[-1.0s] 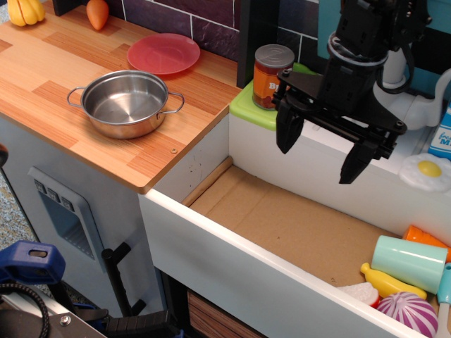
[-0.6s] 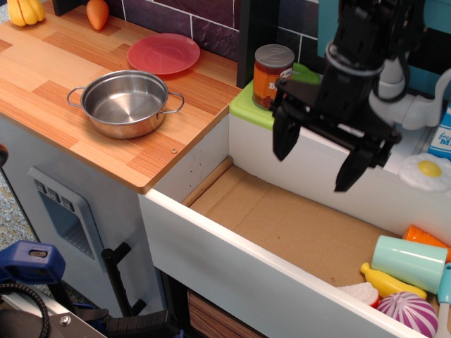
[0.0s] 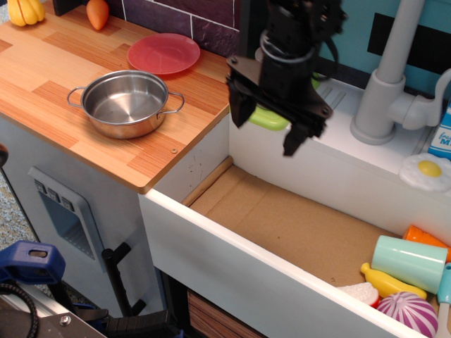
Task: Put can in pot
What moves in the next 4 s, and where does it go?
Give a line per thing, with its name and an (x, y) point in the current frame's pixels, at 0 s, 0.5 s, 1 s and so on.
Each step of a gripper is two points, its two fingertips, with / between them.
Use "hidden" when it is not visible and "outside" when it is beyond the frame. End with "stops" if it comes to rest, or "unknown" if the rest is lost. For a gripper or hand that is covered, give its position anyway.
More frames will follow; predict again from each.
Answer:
orange bean can: (273, 77) (273, 77) (272, 76) (272, 76) (270, 73) (265, 69) (210, 51) (150, 38) (125, 54)
black robot gripper: (237, 127)/(288, 156) (233, 112)/(279, 137) (236, 103)/(281, 123) (239, 93)/(282, 108) (242, 84)/(282, 97) (243, 77)/(278, 90) (186, 54)/(223, 73) (124, 35)/(162, 60) (98, 57)/(133, 77)

